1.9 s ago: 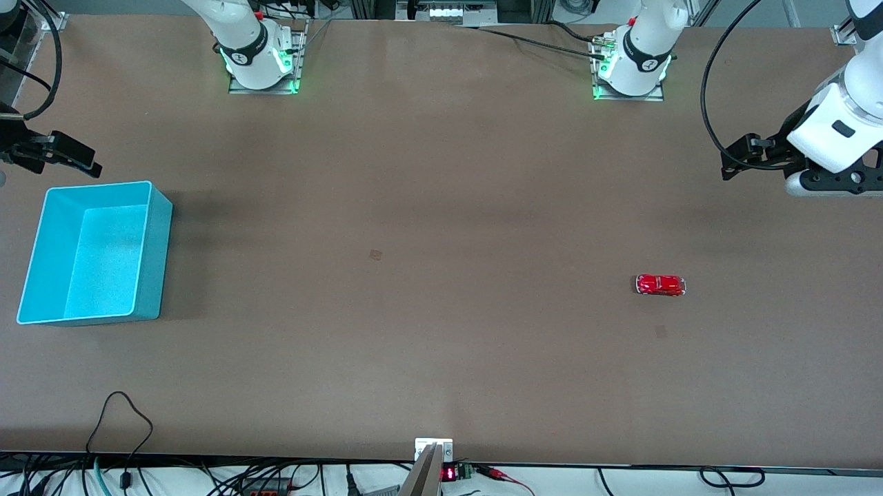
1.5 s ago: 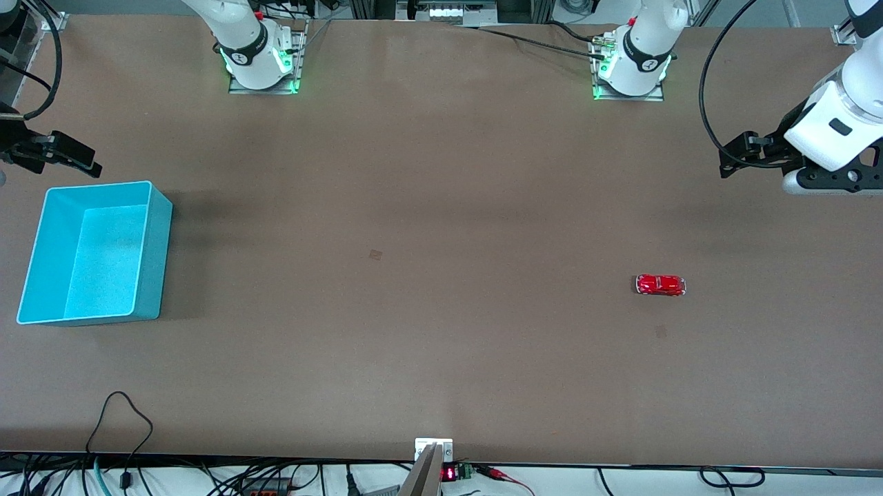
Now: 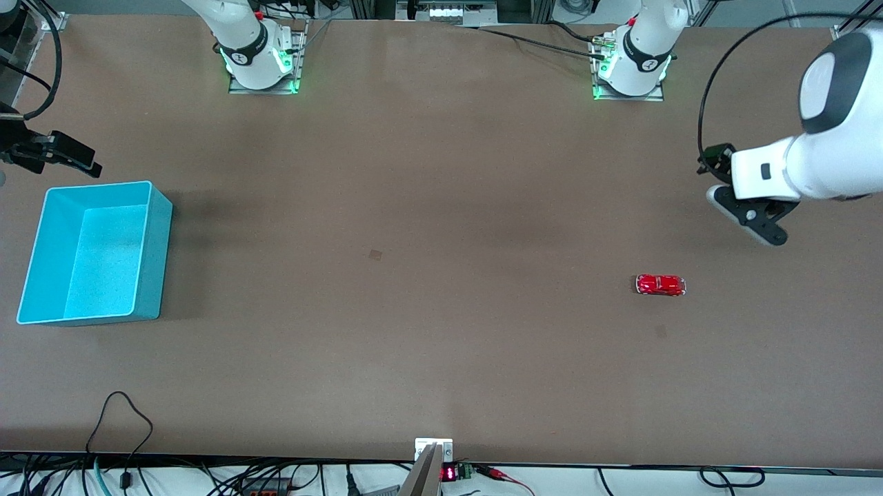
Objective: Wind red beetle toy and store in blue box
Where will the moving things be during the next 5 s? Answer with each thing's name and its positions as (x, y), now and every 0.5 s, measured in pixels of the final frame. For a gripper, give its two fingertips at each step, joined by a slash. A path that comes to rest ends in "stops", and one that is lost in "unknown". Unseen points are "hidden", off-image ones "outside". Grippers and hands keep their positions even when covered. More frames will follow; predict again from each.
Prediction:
red toy beetle car: (660, 285) (660, 285) (660, 285) (660, 285) (660, 285) (660, 285) (661, 285) (689, 284) (713, 282) (716, 282) (671, 281)
robot's left gripper: (703, 170)/(741, 199) (679, 219)/(697, 257) (668, 250)/(675, 287) (667, 261)/(674, 296) (666, 267)/(669, 296) (665, 276)/(667, 290) (666, 276)/(668, 290) (692, 275)/(695, 289) (717, 272)/(721, 287) stops

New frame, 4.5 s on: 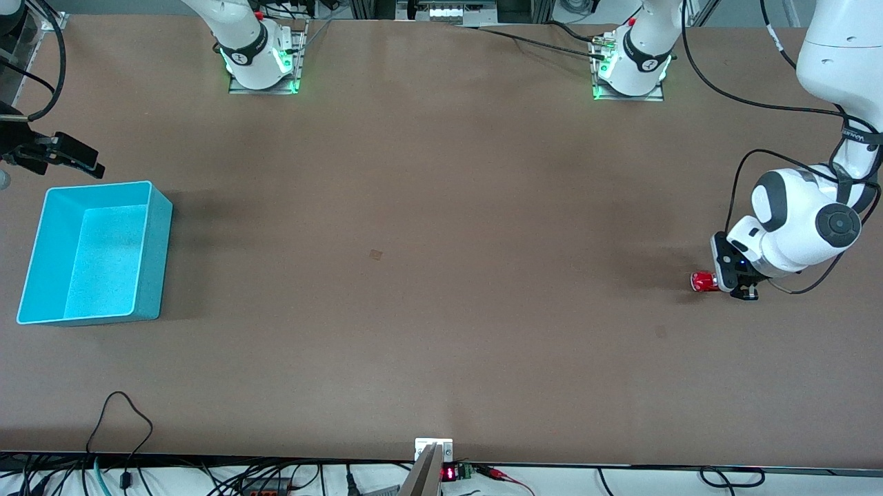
red toy beetle car: (716, 282) (669, 281) (623, 280) (549, 280) (418, 276) (288, 273) (219, 271) (200, 270) (192, 270) stops
robot's left gripper: (720, 272)/(723, 287) (721, 271)/(724, 287) (732, 260)/(740, 295) (748, 242)/(760, 279) (777, 215)/(796, 254) (791, 204)/(819, 242) (765, 184)/(804, 218) (738, 173)/(785, 199) (716, 171)/(768, 186) (721, 176)/(772, 182) (750, 184)/(802, 182)
robot's right gripper: (47, 170)/(99, 173) (47, 170)/(99, 173) (47, 170)/(99, 173) (47, 170)/(99, 173) (50, 171)/(101, 175) (50, 172)/(102, 175) (50, 172)/(102, 175) (67, 180)/(118, 182) (81, 195)/(130, 197) (118, 248)/(165, 244) (132, 278)/(169, 256)

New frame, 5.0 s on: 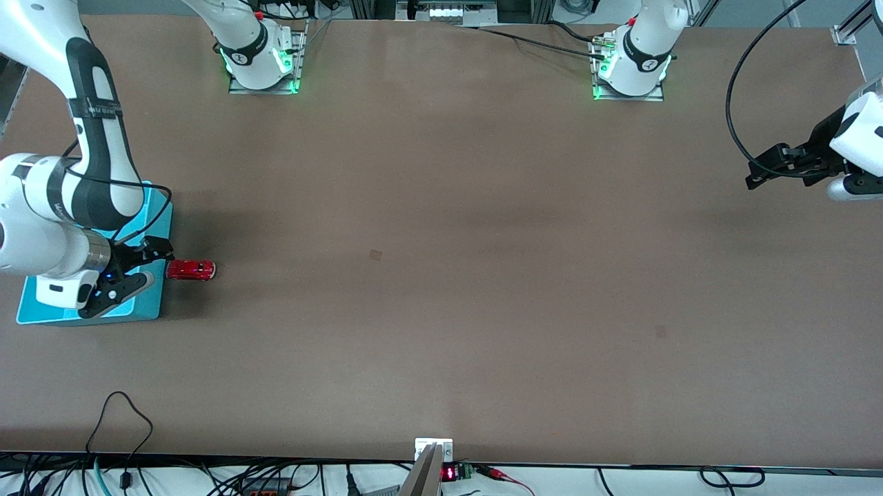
red toy beetle car: (192, 270) (192, 270) (192, 270) (192, 270) (194, 273) (197, 280) (164, 284) (108, 275) (88, 260) (102, 260) (116, 259)
robot's right gripper: (133, 279)/(169, 256) (158, 286)/(178, 252) (179, 280)/(187, 244) (187, 280)/(190, 245) (195, 275)/(197, 255) (196, 288)/(201, 271) (161, 293)/(176, 277) (98, 280)/(118, 274) (85, 259)/(103, 260) (107, 254)/(123, 256) (115, 260)/(131, 262)

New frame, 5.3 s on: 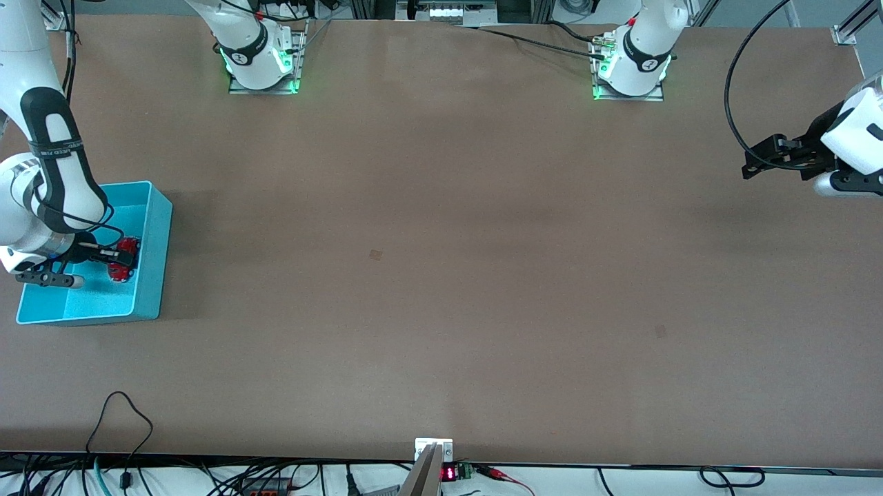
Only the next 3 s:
robot's right gripper: (115, 261)/(133, 263) (73, 268)/(109, 270) (53, 253)/(93, 251) (68, 233)/(114, 235) (31, 194)/(79, 200) (47, 183)/(96, 186) (44, 172)/(94, 176)

